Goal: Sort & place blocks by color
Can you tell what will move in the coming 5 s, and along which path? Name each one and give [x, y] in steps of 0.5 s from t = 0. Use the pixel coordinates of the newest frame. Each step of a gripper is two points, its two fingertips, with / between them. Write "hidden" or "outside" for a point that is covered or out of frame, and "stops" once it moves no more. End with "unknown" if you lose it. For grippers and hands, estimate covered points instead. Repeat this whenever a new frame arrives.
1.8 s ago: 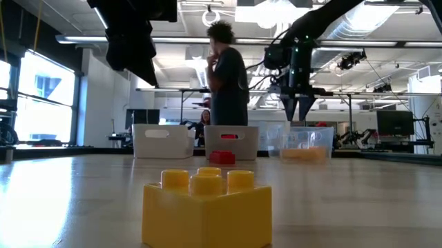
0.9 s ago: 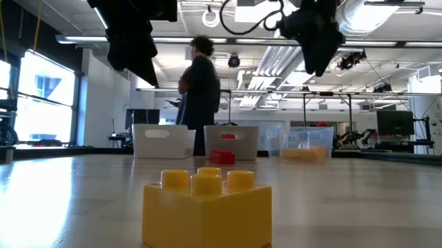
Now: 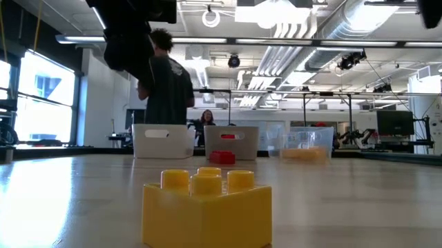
robot's right gripper: outside/[437, 27] outside outside outside outside outside outside outside outside outside outside

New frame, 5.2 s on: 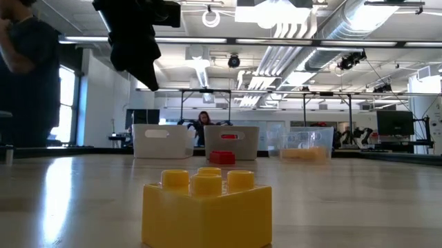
orange block: hidden hidden [296, 94] [250, 78] [205, 49] [186, 15] [183, 1] stops
robot's left gripper: [153, 80]/[155, 91] [158, 81]/[158, 93] [160, 77]/[157, 88] [161, 52]/[161, 59] [156, 32]/[155, 27] [161, 22]/[157, 8] [178, 7]/outside [184, 3]/outside [184, 2]/outside outside outside
robot's right gripper: outside outside [304, 97]/[306, 97] [243, 84]/[246, 81] [196, 50]/[199, 52] outside/[181, 5] outside outside outside outside outside

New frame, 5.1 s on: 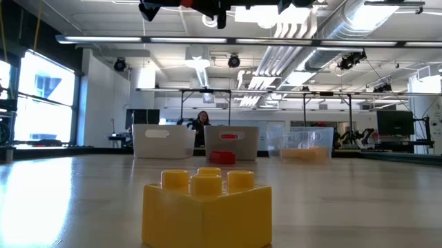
orange block: [187, 1] [190, 3] [191, 4] [192, 6] hidden [191, 19] [183, 49] [172, 92] hidden hidden hidden
robot's left gripper: [181, 4]/[181, 2] outside [188, 7]/[188, 7] [187, 10]/[187, 8] [184, 14]/[183, 6] [165, 19]/[166, 16] [139, 37]/[139, 33] [138, 73]/[139, 70] stops
robot's right gripper: outside outside/[182, 3] outside/[182, 4] outside/[182, 5] outside outside [175, 42]/[179, 47] [164, 89]/[169, 93] [158, 116]/[166, 118] [168, 107]/[177, 110] [196, 116]/[203, 115]

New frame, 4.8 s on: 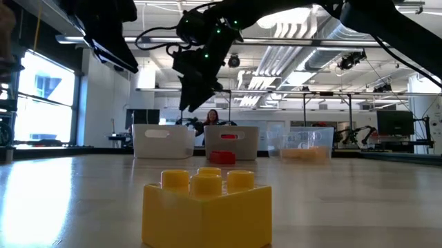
robot's right gripper: [182, 109]/[190, 111] [212, 121]/[217, 118] [235, 119]/[238, 113] [247, 114]/[248, 106] [261, 97]/[261, 89] [250, 77]/[259, 76] [237, 92]/[250, 96] [219, 100]/[233, 106] [217, 130]/[232, 134] [214, 151]/[230, 154] [216, 162]/[232, 164]

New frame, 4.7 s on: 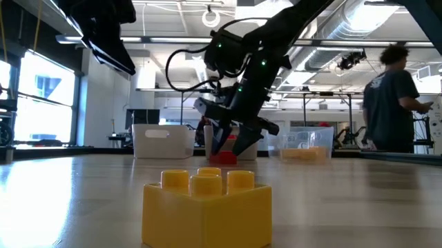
red toy brick: [223, 158] [222, 154] [219, 144] [212, 117] [227, 115] [235, 118] hidden hidden hidden hidden hidden
robot's left gripper: [135, 74]/[134, 70] [135, 73]/[134, 70] [135, 73]/[134, 70] [134, 74]/[134, 70] [135, 74]/[134, 70] [142, 68]/[141, 64] [142, 76]/[140, 70] [142, 82]/[141, 77] stops
robot's right gripper: [214, 154]/[230, 157] [219, 164]/[230, 164] [211, 145]/[219, 147] [205, 112]/[212, 113] [223, 109]/[229, 108] [232, 121]/[238, 120] [229, 122]/[240, 120] [213, 100]/[224, 101] [202, 84]/[214, 89] [201, 57]/[214, 69] [221, 19]/[230, 49]

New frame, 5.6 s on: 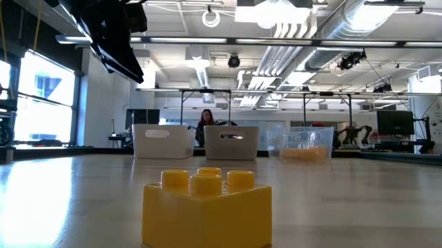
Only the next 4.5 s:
yellow toy brick: [207, 211] [207, 211] [207, 211] [207, 211] [207, 211] [204, 210] [204, 210] [215, 193] [231, 115] [247, 105]
robot's right gripper: outside outside outside [246, 110]/[160, 109] [251, 154]/[164, 139] [235, 187]/[161, 160] outside/[162, 234] outside/[192, 237] [224, 118]/[217, 111] [250, 112]/[248, 106]

